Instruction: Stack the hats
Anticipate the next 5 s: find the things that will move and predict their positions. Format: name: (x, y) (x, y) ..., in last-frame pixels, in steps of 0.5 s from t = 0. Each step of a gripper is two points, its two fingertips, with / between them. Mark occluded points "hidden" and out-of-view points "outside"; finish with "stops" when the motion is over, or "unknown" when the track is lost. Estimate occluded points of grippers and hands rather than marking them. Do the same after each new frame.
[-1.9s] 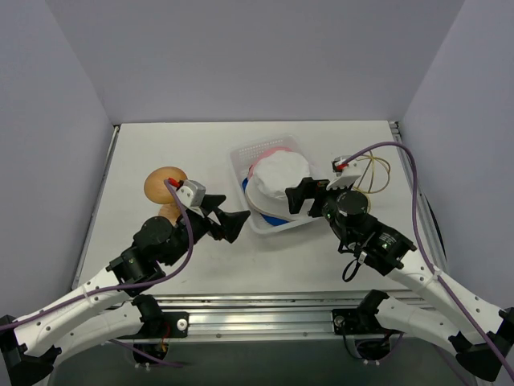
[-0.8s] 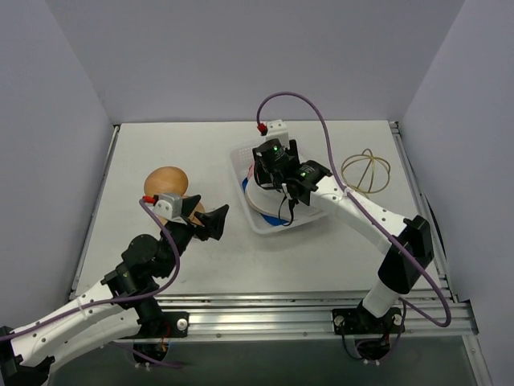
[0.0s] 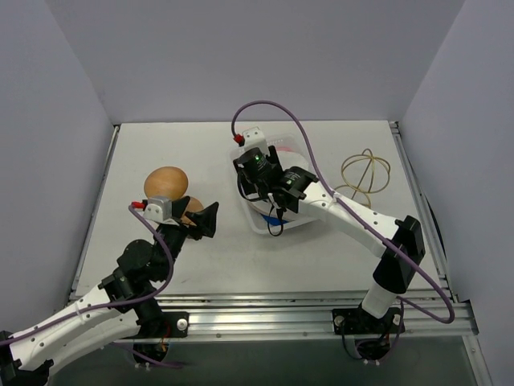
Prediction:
white bucket hat: (281, 185) (281, 185) (281, 183) (281, 182) (280, 180) (279, 178) (277, 177) (280, 172) (288, 169) (291, 170) (295, 171)
beige bucket hat: (279, 189) (279, 189) (279, 187) (279, 186) (278, 185) (277, 183) (273, 182) (274, 178) (281, 176) (283, 178) (287, 178)
robot's left gripper: (189, 196)/(216, 201) (179, 197)/(206, 200) (180, 197)/(207, 200) (182, 197)/(209, 200) (185, 198)/(212, 200) (195, 197)/(223, 199) (197, 198)/(225, 200) (202, 198)/(230, 201) (224, 193)/(246, 200) (241, 186)/(258, 191) (254, 181)/(263, 185)
robot's right gripper: (251, 179)/(270, 172) (257, 183)/(268, 178) (266, 173)/(269, 172) (275, 161)/(278, 160) (273, 162)/(276, 161) (286, 149)/(289, 148) (284, 148)/(287, 148) (289, 140)/(292, 139) (299, 136)/(302, 136) (302, 137)/(305, 137) (305, 138)/(308, 137)

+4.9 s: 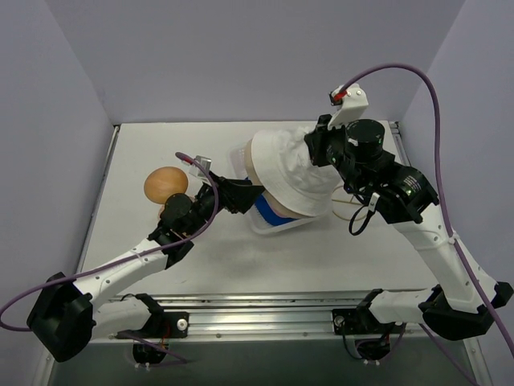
white bucket hat: (295, 170) (293, 171) (293, 171) (299, 168) (317, 145) (358, 148) (364, 151) (369, 154) (373, 157) (367, 177) (362, 182)
beige bucket hat: (288, 178) (285, 178) (284, 178) (285, 185) (280, 186) stops
robot's left gripper: (251, 181)/(263, 186) (258, 182)/(258, 182) (250, 181)/(250, 181) (248, 187)/(248, 187) (242, 181)/(243, 181) (227, 180)/(250, 178) (226, 169)/(250, 171) (221, 188)/(248, 194) (207, 190)/(234, 195) (204, 189)/(231, 194) (203, 190)/(230, 194)
robot's right gripper: (305, 137)/(308, 136) (302, 140)/(305, 139) (305, 138)/(308, 138) (313, 139)/(316, 138) (338, 112)/(342, 112) (381, 117)/(385, 117) (383, 131)/(387, 131) (375, 137)/(378, 137) (383, 129)/(386, 129) (369, 138)/(374, 138) (360, 140)/(376, 141)

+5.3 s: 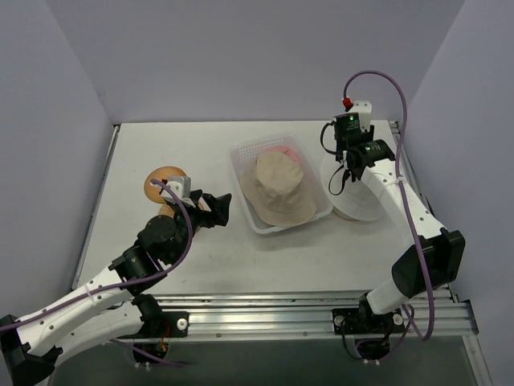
white bucket hat: (359, 184) (359, 189) (369, 192) stops
beige bucket hat: (279, 188) (279, 188) (279, 188) (279, 188) (279, 188) (279, 188) (279, 188) (284, 175) (292, 155) (321, 149) (349, 149)
robot's right gripper: (349, 154)/(363, 155) (340, 159)/(351, 160) (356, 160)/(368, 161) (352, 156)/(364, 157) (304, 146)/(317, 146) (289, 159)/(300, 158) (287, 164)/(297, 163) (289, 153)/(292, 152) (296, 131)/(299, 131) (316, 120)/(319, 120) (361, 117)/(364, 118)

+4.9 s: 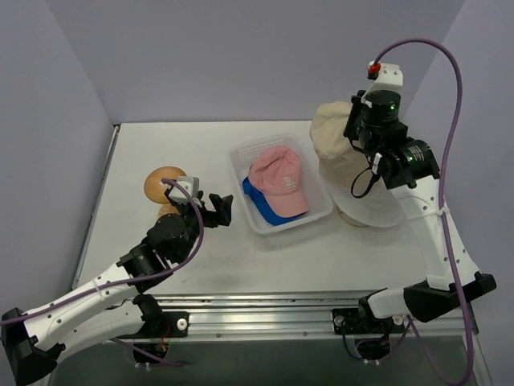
beige bucket hat: (342, 146) (368, 159) (375, 166) (378, 171) (375, 177) stops
robot's left gripper: (203, 191)/(231, 195) (203, 191)/(231, 195) (203, 191)/(230, 195) (203, 191)/(231, 195) (237, 176)/(263, 183) (292, 173)/(316, 180) (313, 166)/(334, 171) (317, 172)/(335, 172) (325, 175)/(341, 172) (325, 177)/(342, 173) (326, 182)/(342, 177)
robot's right gripper: (349, 117)/(353, 118) (382, 130)/(386, 131) (395, 145)/(398, 147) (411, 151)/(414, 153) (414, 153)/(429, 163) (424, 177)/(436, 189) (415, 184)/(421, 196) (409, 187)/(415, 200) (411, 185)/(415, 197) stops

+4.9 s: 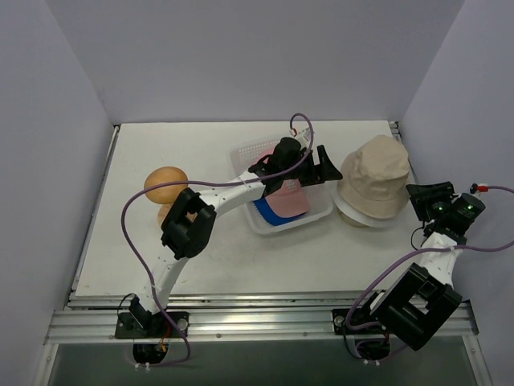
robot's left gripper: (325, 180)/(342, 176) (329, 179)/(344, 174) (331, 178)/(346, 173) (335, 175)/(349, 170) (343, 176)/(346, 175) (340, 178)/(340, 178) (335, 180)/(339, 179) (332, 181)/(340, 180) (334, 176)/(341, 175) stops
robot's right gripper: (410, 186)/(413, 197) (411, 189)/(412, 193) (410, 191)/(411, 193) (404, 200)/(404, 202) (402, 202)/(403, 204) (399, 207)/(399, 209) (396, 213)/(396, 215) (409, 208)/(413, 221) (418, 199)/(421, 213) (411, 187)/(413, 199) (407, 183)/(408, 195)

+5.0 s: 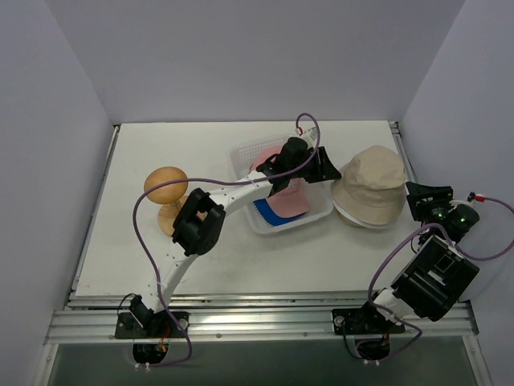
robot's right gripper: (407, 183)/(408, 195) (402, 186)/(403, 197) (400, 192)/(400, 196) (400, 195)/(400, 197) (397, 201)/(397, 203) (396, 204)/(396, 205) stops

